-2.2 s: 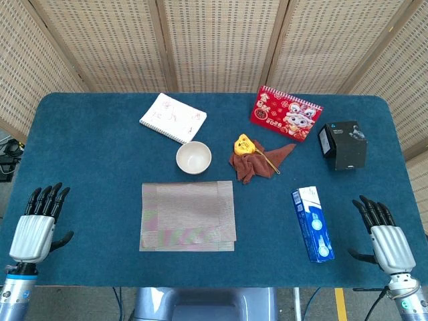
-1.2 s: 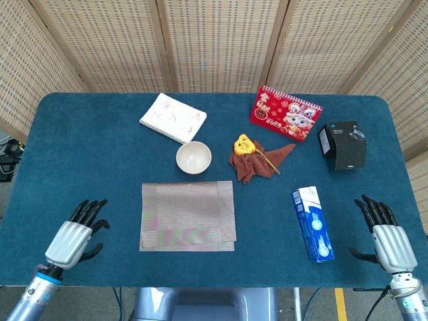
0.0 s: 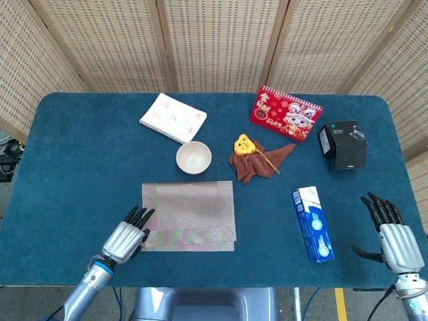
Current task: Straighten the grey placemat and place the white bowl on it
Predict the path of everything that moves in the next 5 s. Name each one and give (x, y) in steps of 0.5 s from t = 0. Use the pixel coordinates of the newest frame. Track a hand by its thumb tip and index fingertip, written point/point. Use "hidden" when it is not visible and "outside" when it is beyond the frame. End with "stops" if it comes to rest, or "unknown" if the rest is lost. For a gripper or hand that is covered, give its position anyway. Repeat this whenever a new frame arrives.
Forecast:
grey woven placemat: (188, 216) (188, 216) (189, 216) (189, 216) (189, 215) (186, 214) (185, 205) (185, 188) (185, 192) stops
left robot hand: (140, 247)/(144, 240) (143, 247)/(145, 241) (144, 247)/(146, 242) (145, 246)/(147, 241) (145, 235)/(147, 230) (144, 198)/(147, 193) (142, 159)/(146, 149) (131, 133)/(133, 122) (126, 135)/(130, 102) (110, 166)/(108, 124) (70, 215)/(60, 172)
right robot hand: (353, 247)/(361, 197) (354, 247)/(362, 197) (353, 247)/(362, 197) (353, 247)/(361, 197) (353, 247)/(362, 197) (357, 246)/(366, 196) (363, 241)/(373, 193) (363, 241)/(374, 193) (362, 241)/(372, 194) (357, 246)/(365, 198) (346, 253)/(346, 204)

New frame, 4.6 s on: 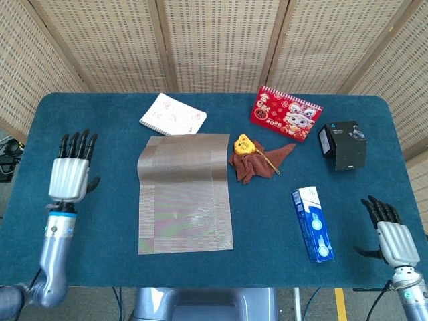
left robot hand: (99, 177)/(96, 134) (62, 225)/(51, 182) (54, 231)/(39, 189) (49, 234)/(32, 191) (47, 232)/(30, 189) (48, 231)/(31, 189) (49, 231)/(33, 189) (48, 230)/(31, 188) stops
right robot hand: (354, 247)/(361, 199) (344, 254)/(342, 205) (303, 259)/(291, 215) (259, 263)/(243, 223) (239, 255)/(224, 217) (237, 248)/(224, 211) (233, 248)/(222, 213) (226, 245)/(215, 218) (224, 244)/(223, 229) (222, 246)/(224, 233) (221, 243)/(223, 235)

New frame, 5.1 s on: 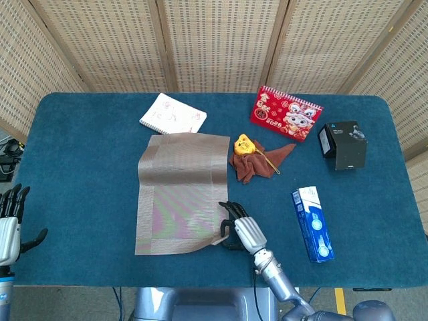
grey woven placemat: (183, 193) (183, 192) (188, 192) (197, 194) (212, 196) (224, 199) (232, 198) (239, 195) (243, 195) stops
left robot hand: (46, 229)/(29, 187) (46, 229)/(29, 187) (47, 229)/(30, 187) (49, 229)/(33, 187) (50, 230)/(35, 188) (52, 231)/(37, 189) (52, 231)/(37, 189) (52, 231)/(38, 189) (52, 231)/(37, 189) (53, 231)/(39, 189) (65, 224)/(57, 181)
right robot hand: (221, 242)/(223, 235) (221, 241)/(223, 235) (231, 235)/(233, 229) (249, 227)/(252, 221) (275, 213)/(277, 207) (289, 204)/(292, 198) (296, 193)/(298, 187) (302, 185)/(305, 177) (312, 188)/(308, 158) (324, 206)/(331, 161) (334, 223)/(343, 175)

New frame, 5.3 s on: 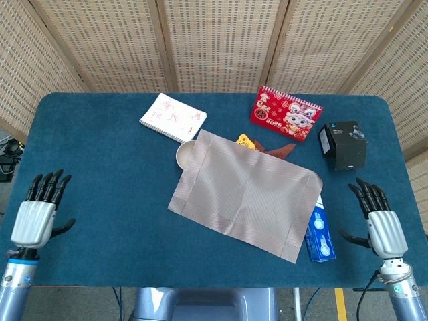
grey woven placemat: (245, 196) (245, 196) (245, 196) (245, 196) (245, 196) (245, 196) (238, 199) (223, 207) (209, 220) (205, 227) (204, 228)
left robot hand: (74, 219)/(70, 175) (118, 208)/(131, 170) (146, 206)/(165, 176) (163, 207)/(183, 181) (177, 206)/(197, 185) (181, 207)/(190, 199) (176, 208)/(183, 201) (162, 215)/(167, 208) (148, 233)/(154, 226) (145, 243)/(151, 237) (141, 247)/(157, 227)
right robot hand: (340, 232)/(349, 185) (347, 228)/(360, 181) (349, 227)/(365, 179) (351, 225)/(369, 178) (353, 223)/(373, 175) (353, 223)/(373, 175) (350, 225)/(369, 176) (348, 226)/(365, 178) (344, 229)/(359, 181) stops

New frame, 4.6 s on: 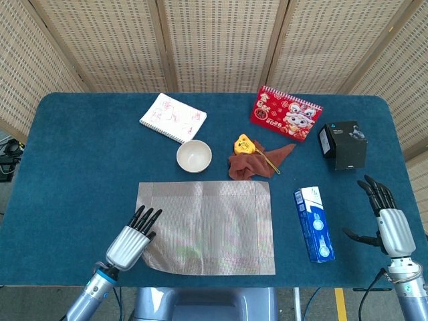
white bowl: (194, 156) (194, 156) (194, 156) (194, 156) (194, 156) (194, 156) (194, 156) (196, 159) (198, 167) (192, 194) (192, 214)
left robot hand: (145, 245)/(150, 239) (140, 248)/(158, 224) (129, 246)/(149, 212) (140, 214)/(155, 187) (163, 183)/(175, 163) (181, 169)/(190, 156) (190, 169)/(198, 158) (192, 173)/(200, 163) (193, 181)/(201, 172) (184, 206)/(192, 198) (180, 223)/(189, 217)
right robot hand: (343, 229)/(357, 181) (342, 230)/(356, 182) (340, 232)/(353, 184) (341, 231)/(354, 183) (342, 230)/(354, 182) (346, 228)/(360, 180) (351, 225)/(367, 178) (349, 226)/(365, 179) (346, 228)/(360, 181) (344, 229)/(358, 182) (343, 231)/(356, 183)

